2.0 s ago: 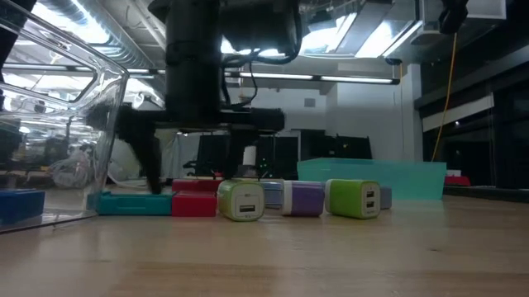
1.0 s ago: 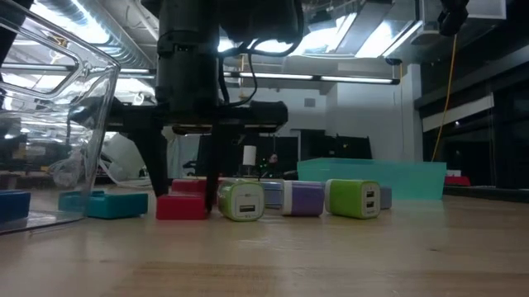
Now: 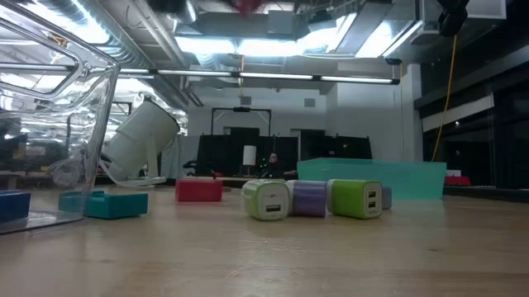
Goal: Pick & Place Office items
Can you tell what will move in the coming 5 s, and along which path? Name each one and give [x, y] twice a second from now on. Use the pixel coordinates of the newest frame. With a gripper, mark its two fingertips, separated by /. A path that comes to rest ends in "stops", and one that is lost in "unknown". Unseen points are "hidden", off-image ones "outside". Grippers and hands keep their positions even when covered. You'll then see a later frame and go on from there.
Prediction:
robot's left gripper: [252, 19]/outside outside outside [111, 26]/outside [139, 100]/[180, 79] [76, 143]/[133, 124] [74, 198]/[139, 182] [108, 162]/[182, 130] [79, 175]/[137, 171] [69, 211]/[131, 217] [69, 225]/[120, 234]

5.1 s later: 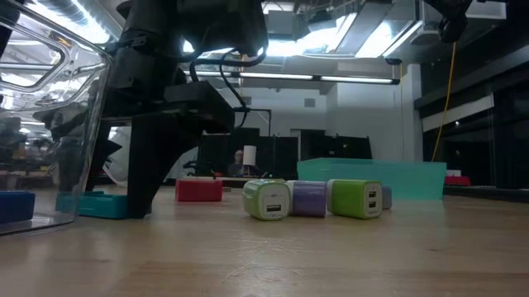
flat teal charger: [104, 205] [188, 107] hidden hidden hidden hidden hidden hidden hidden hidden hidden
clear plastic bin: [37, 124] [39, 124] [39, 124] [39, 124] [41, 124] [40, 124] [49, 124] stops
dark blue charger: [12, 207] [12, 207] [12, 207] [12, 207] [14, 208] [13, 208] [23, 206] stops
robot's left gripper: [72, 225]/[122, 233] [175, 124]/[218, 106] outside outside outside outside [128, 18]/outside [236, 31]/outside [271, 41]/[287, 22] [250, 84]/[262, 72] [247, 87]/[254, 77]
robot's right gripper: outside outside outside outside outside outside outside/[414, 12] [357, 14]/[365, 36] [320, 52]/[330, 63] [323, 86]/[337, 99] [340, 99]/[375, 117]

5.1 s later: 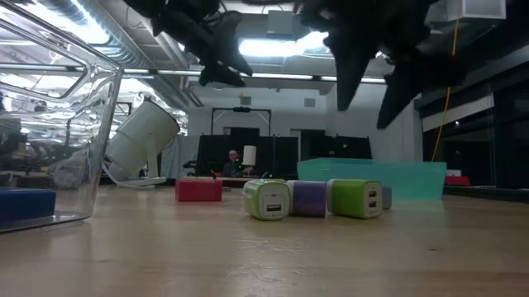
green dual-port USB charger: [355, 199] [355, 199] [356, 198] [338, 167] [308, 91] [320, 77] hidden hidden hidden hidden hidden
purple and white USB charger: [306, 199] [306, 199] [306, 199] [299, 199] [295, 199] stops
robot's left gripper: [246, 86]/[253, 75] [242, 83]/[247, 71] [240, 87]/[245, 75] [239, 89]/[244, 77] [240, 84]/[244, 73] [242, 80]/[246, 69] [240, 101]/[244, 88] [250, 92]/[254, 79] [256, 96]/[259, 81] [249, 78]/[242, 68] [239, 113]/[206, 105]
robot's right gripper: [346, 110]/[384, 127] [340, 151]/[378, 166] [346, 202]/[383, 209] [337, 199]/[358, 203] [288, 77]/[304, 89] [320, 90]/[334, 95] [348, 132]/[361, 133] [353, 158]/[372, 160] [332, 137]/[357, 143] [322, 84]/[341, 95] [321, 79]/[339, 90]

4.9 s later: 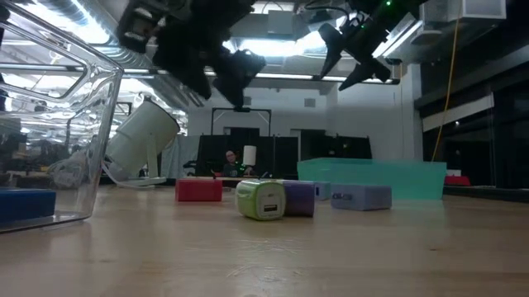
green single-port USB charger: [260, 200] [260, 200] [260, 200] [258, 200] [290, 169] [337, 104] [341, 122] [337, 146] hidden hidden hidden
purple and white USB charger: [295, 199] [295, 199] [295, 199] [302, 198] [323, 197] [327, 196] stops
robot's left gripper: [239, 105]/[211, 96] [264, 132]/[229, 130] [280, 159]/[245, 160] [274, 209]/[236, 208] [292, 192]/[273, 191] [351, 108]/[345, 101] [344, 127]/[346, 123] [346, 152]/[351, 146] [309, 142]/[316, 135] [231, 127]/[239, 121] [212, 140]/[222, 133]
robot's right gripper: [321, 79]/[339, 90] [321, 79]/[339, 90] [321, 80]/[340, 90] [322, 80]/[340, 91] [309, 58]/[324, 74] [322, 7]/[330, 29] outside/[337, 18] outside/[337, 20] outside/[337, 20] outside/[333, 16] outside/[332, 15]

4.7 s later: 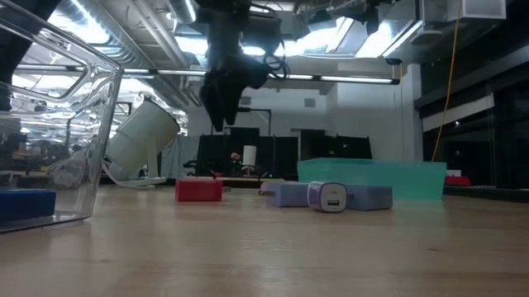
red rectangular charger: [199, 191] [199, 191] [200, 191] [214, 184] [251, 150] [294, 91] [343, 127] [354, 135] hidden hidden hidden
robot's left gripper: [219, 131]/[230, 125] [207, 147]/[214, 140] [187, 180]/[200, 182] [184, 206]/[196, 204] [258, 142]/[271, 127] [297, 100]/[303, 84] [343, 134]/[351, 119] [354, 143]/[363, 130] [364, 135]/[376, 111] [330, 42]/[333, 22] outside
robot's right gripper: outside/[332, 14] outside/[332, 17] outside/[332, 18] outside/[332, 19] outside/[332, 19] outside/[332, 18] outside/[332, 18] outside/[332, 19] outside/[332, 19] outside/[324, 5] outside

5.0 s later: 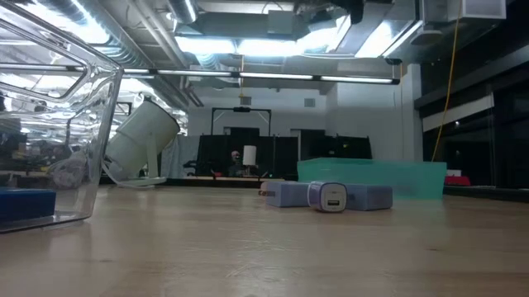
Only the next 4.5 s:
grey-blue rectangular charger: [361, 197] [361, 197] [361, 197] [361, 193] [360, 189] [356, 190] [350, 196] stops
robot's left gripper: outside [211, 75]/[222, 56] [210, 84]/[220, 64] [214, 76]/[219, 52] [214, 71]/[216, 46] stops
robot's right gripper: outside [310, 54]/[320, 71] [304, 83]/[327, 107] [306, 130]/[348, 149] [310, 158]/[357, 174] [309, 187]/[358, 201] [294, 182]/[335, 196] [312, 207]/[356, 219] [303, 202]/[341, 213] [307, 200]/[328, 207]

